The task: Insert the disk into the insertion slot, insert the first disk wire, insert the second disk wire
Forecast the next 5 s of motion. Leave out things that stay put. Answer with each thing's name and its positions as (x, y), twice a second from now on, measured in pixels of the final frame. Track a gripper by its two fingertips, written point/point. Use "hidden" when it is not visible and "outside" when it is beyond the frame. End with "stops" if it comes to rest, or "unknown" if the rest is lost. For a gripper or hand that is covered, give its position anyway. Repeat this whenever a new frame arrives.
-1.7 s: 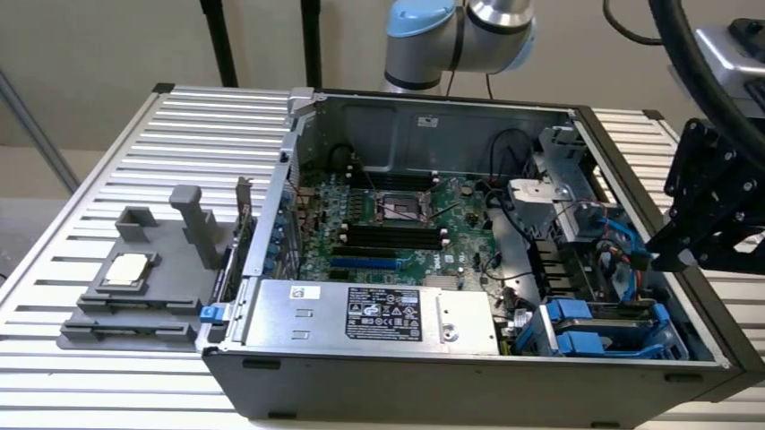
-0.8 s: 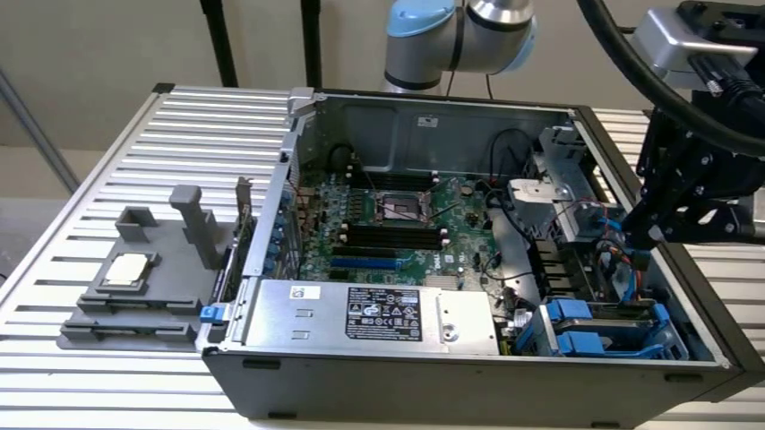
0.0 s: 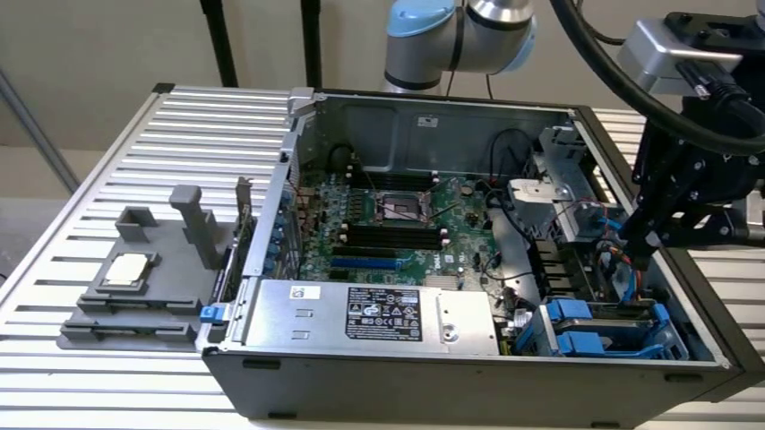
gripper: (637, 236)/(643, 249) (635, 235)/(642, 249) (636, 234)/(646, 255) (637, 239)/(647, 259) (635, 239)/(646, 259) (633, 240)/(644, 259) (634, 242)/(644, 259) (637, 249)/(644, 260) (639, 254)/(645, 263) (639, 257)/(642, 263) (635, 260)/(639, 266)

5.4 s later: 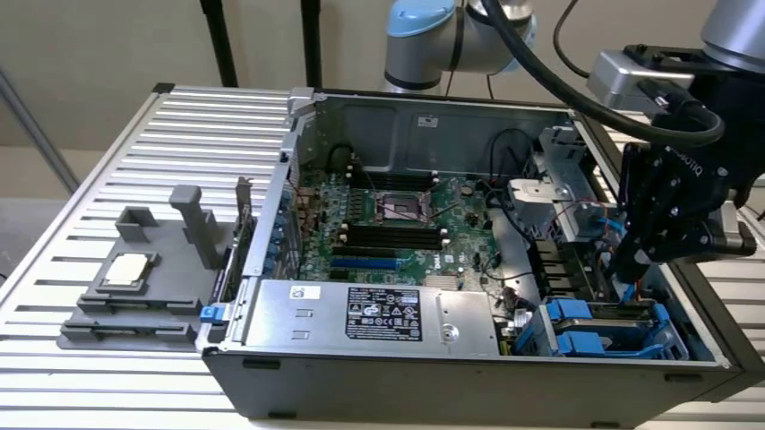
gripper: (631, 265)/(635, 271) (627, 269)/(630, 274) (625, 274)/(628, 280) (624, 280)/(627, 287) (623, 284)/(626, 290) (623, 288)/(626, 294) (623, 293)/(626, 299) stops

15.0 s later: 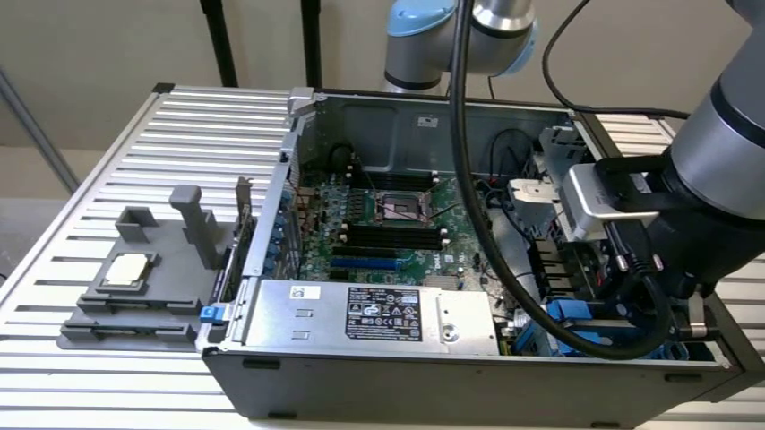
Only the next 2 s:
blue SATA cable: (626, 264) (617, 262) (610, 260) stops
gripper: (615, 294)/(621, 309) (605, 293)/(611, 307) (596, 290)/(601, 302) (599, 294)/(599, 294) (599, 293)/(600, 294)

